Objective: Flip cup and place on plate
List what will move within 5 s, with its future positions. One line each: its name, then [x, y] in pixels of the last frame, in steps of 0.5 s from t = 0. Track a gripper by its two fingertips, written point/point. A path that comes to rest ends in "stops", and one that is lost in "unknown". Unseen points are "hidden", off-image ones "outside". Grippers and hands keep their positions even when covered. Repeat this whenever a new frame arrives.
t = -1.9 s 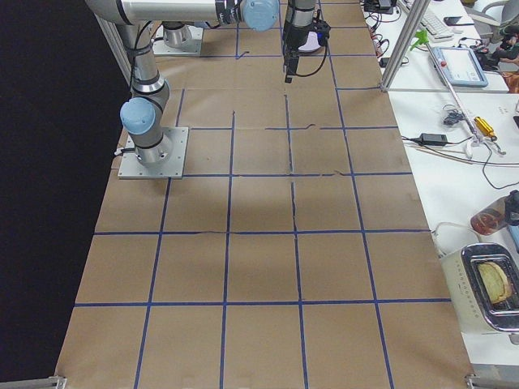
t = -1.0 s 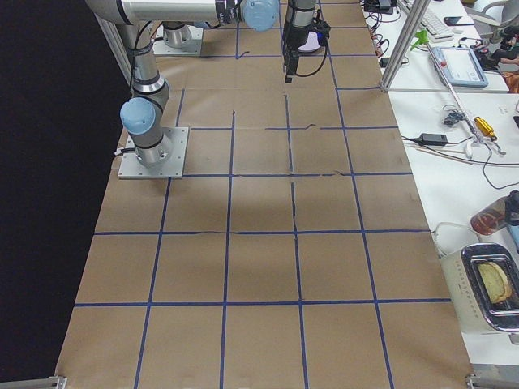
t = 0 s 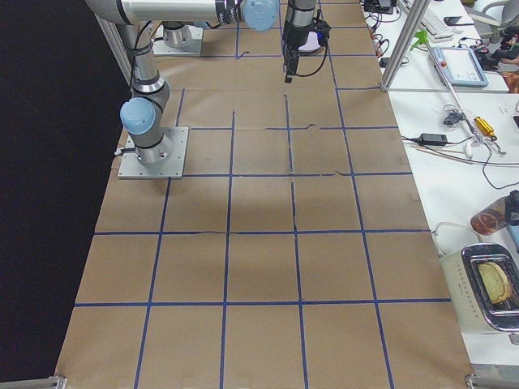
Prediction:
robot's left gripper: outside outside outside outside outside outside outside outside [296, 19]/[296, 19] [294, 28]/[294, 28] [295, 20]/[295, 25]

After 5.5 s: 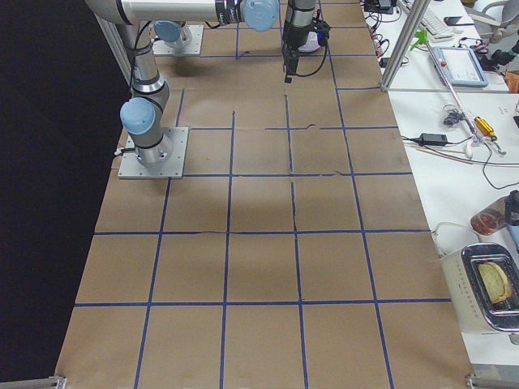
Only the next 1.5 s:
robot's left gripper: outside/[286, 5] outside/[274, 0] outside outside

